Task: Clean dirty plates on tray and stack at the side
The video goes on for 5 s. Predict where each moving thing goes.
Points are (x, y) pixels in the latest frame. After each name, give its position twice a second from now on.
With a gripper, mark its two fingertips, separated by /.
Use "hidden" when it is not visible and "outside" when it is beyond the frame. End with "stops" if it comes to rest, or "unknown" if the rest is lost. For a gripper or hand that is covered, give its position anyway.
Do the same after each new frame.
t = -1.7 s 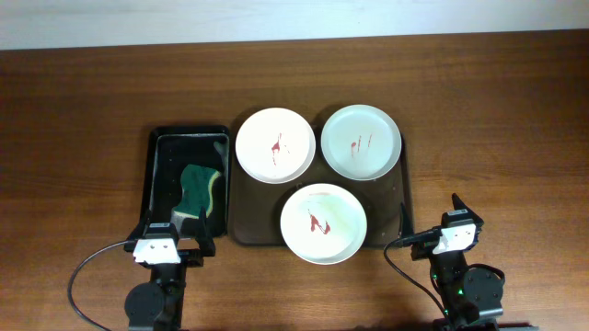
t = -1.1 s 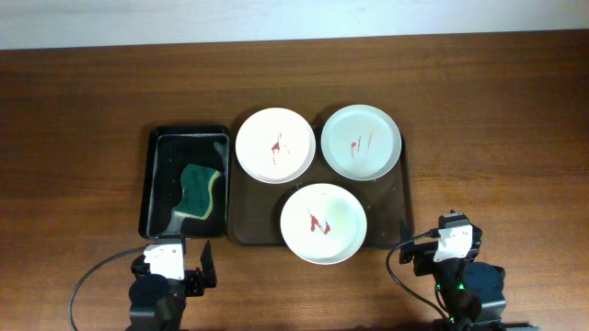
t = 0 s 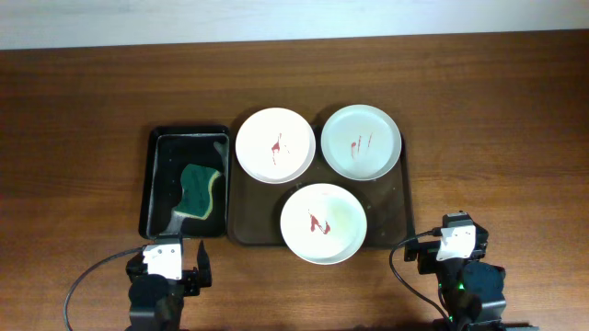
green and yellow sponge: (197, 191) (197, 191) (197, 191) (197, 191) (197, 191) (199, 191) (202, 190) (202, 191) (202, 188) (205, 187) (213, 187)
robot's left gripper: (153, 247)/(201, 244) (154, 238)/(203, 236) (156, 228)/(205, 226) (158, 220)/(207, 217) (164, 184)/(212, 181) (185, 196)/(217, 194) (200, 192)/(202, 192) (189, 197)/(213, 195) (200, 197)/(201, 197) (206, 191)/(206, 191) (206, 192)/(207, 192)
robot's right gripper: (410, 220)/(458, 214) (406, 218)/(453, 210) (401, 215)/(448, 205) (398, 207)/(445, 200) (378, 205)/(419, 200) (377, 208)/(408, 206) (376, 209)/(408, 206) (375, 209)/(410, 206) (381, 208)/(403, 206) (362, 218)/(380, 216) (361, 225)/(368, 224)

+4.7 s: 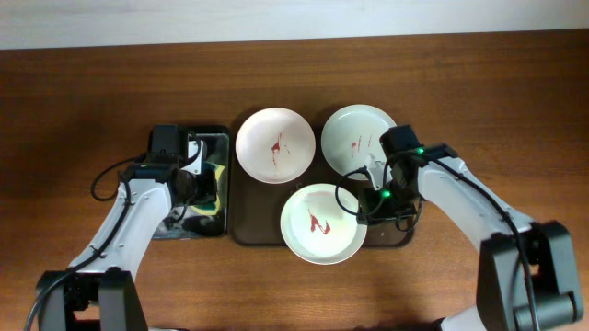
green and yellow sponge: (207, 188) (217, 186) (227, 184) (251, 182) (312, 197) (330, 214) (320, 207) (311, 189) (316, 203) (299, 204) (237, 183)
robot's left gripper: (206, 192)/(207, 192) (206, 192)/(207, 192) (216, 192)/(216, 192) (256, 184)/(256, 184) (316, 199)/(316, 199) (336, 219)/(336, 219) (323, 215)/(323, 215) (306, 198)/(306, 198) (318, 207)/(319, 207) (297, 207)/(297, 207) (238, 181)/(238, 181)
robot's right gripper: (359, 221)/(373, 220) (359, 220)/(366, 219) (360, 213)/(360, 213) stops

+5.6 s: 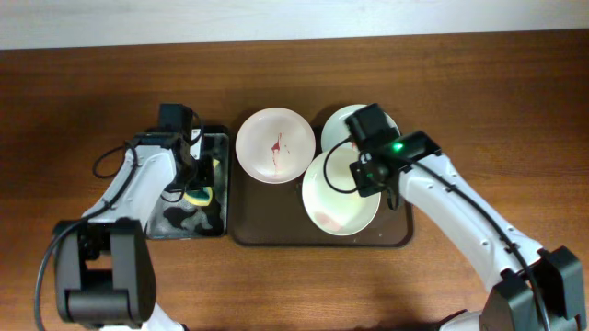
cream white plate: (341, 192) (347, 178) (353, 164) (372, 152) (442, 150) (465, 157) (458, 165) stops
pale pink plate: (275, 145) (275, 145) (275, 145) (275, 145) (275, 145) (275, 145) (275, 145) (275, 145) (275, 145) (272, 153) (277, 178)
robot's left gripper: (200, 184)/(201, 184) (183, 185)/(223, 182) (202, 170)/(207, 170) (186, 173)/(219, 171) (194, 195)/(214, 194) (195, 194)/(214, 193) (187, 186)/(219, 184) stops
robot's right gripper: (376, 174)/(377, 174) (369, 154)/(369, 154) (371, 147)/(371, 147) (407, 137)/(407, 137) (508, 150)/(508, 150) (502, 168)/(506, 170) (432, 150)/(451, 157) (325, 151)/(348, 146) (305, 160)/(322, 159) (302, 163)/(310, 164) (317, 179)/(317, 179)

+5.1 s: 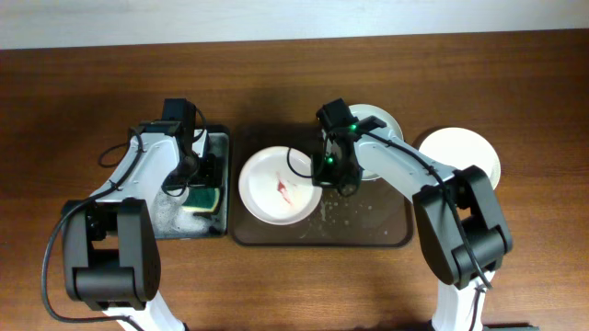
green and yellow sponge: (202, 191) (203, 191) (203, 193) (203, 198) (203, 196) (203, 186) (200, 170) (197, 155) (194, 145) (194, 144) (202, 180)
pale pink plate: (280, 185) (289, 192) (293, 195) stops
robot's left gripper: (186, 186)/(220, 184) (188, 185)/(218, 183) (198, 184)/(211, 183) (198, 198)/(211, 197) (206, 194)/(206, 194) (205, 183)/(205, 183) (202, 172)/(202, 172) (192, 148)/(193, 148) (191, 144)/(192, 144) (191, 145)/(192, 144) (202, 183)/(203, 183)
robot's right gripper: (321, 185)/(321, 185) (332, 195)/(335, 195) stops

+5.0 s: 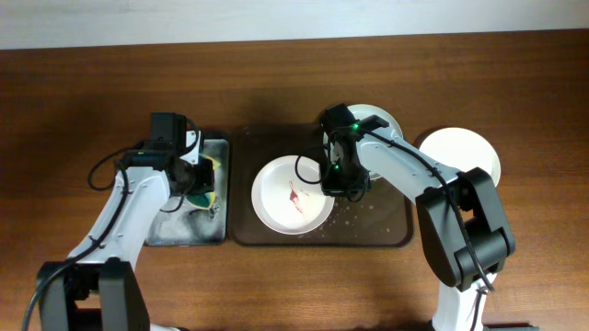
green and yellow sponge: (202, 182) (228, 180) (276, 180) (297, 192) (288, 191) (278, 189) (290, 188) (307, 197) (308, 197) (303, 195) (317, 197)
robot's left gripper: (202, 183)/(203, 183) (228, 178)/(228, 178) (283, 185)/(284, 185) (308, 193)/(309, 193) (305, 196)/(305, 196) (279, 188)/(279, 188) (282, 183)/(282, 183) (310, 199)/(310, 199) (288, 193)/(288, 193) (301, 193)/(302, 193) (321, 196)/(321, 196)

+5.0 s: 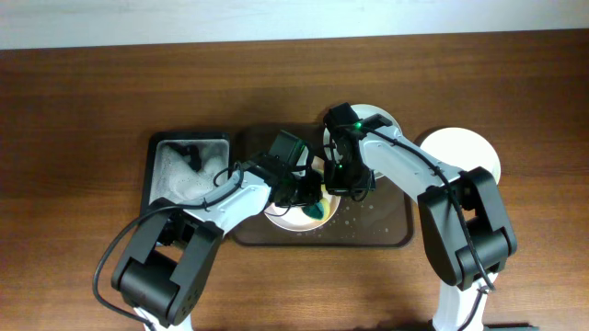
green and yellow sponge: (317, 197) (292, 188) (266, 176) (265, 177) (282, 182) (302, 189) (301, 183) (293, 180) (297, 186) (294, 188) (289, 191)
pale pink plate: (301, 192) (299, 191) (298, 191) (287, 194) (285, 195) (284, 196) (284, 196) (284, 196) (283, 196) (281, 198) (275, 201)
robot's left gripper: (321, 196)/(321, 196) (294, 188)/(294, 188) (268, 176)/(269, 176) (266, 178)/(266, 178) (300, 181)/(300, 181) (306, 193)/(307, 193) (289, 167)/(289, 167) (288, 175)/(288, 175) (299, 185)/(299, 185) (292, 187)/(293, 187) (286, 191)/(287, 191)
robot's right gripper: (337, 194)/(340, 194) (336, 195)/(339, 195) (337, 195)/(337, 195) (314, 196)/(326, 194) (330, 182)/(342, 184) (330, 183)/(342, 186) (330, 184)/(343, 187) (326, 187)/(339, 189) (322, 193)/(337, 194) (324, 195)/(342, 195) (334, 197)/(352, 197)

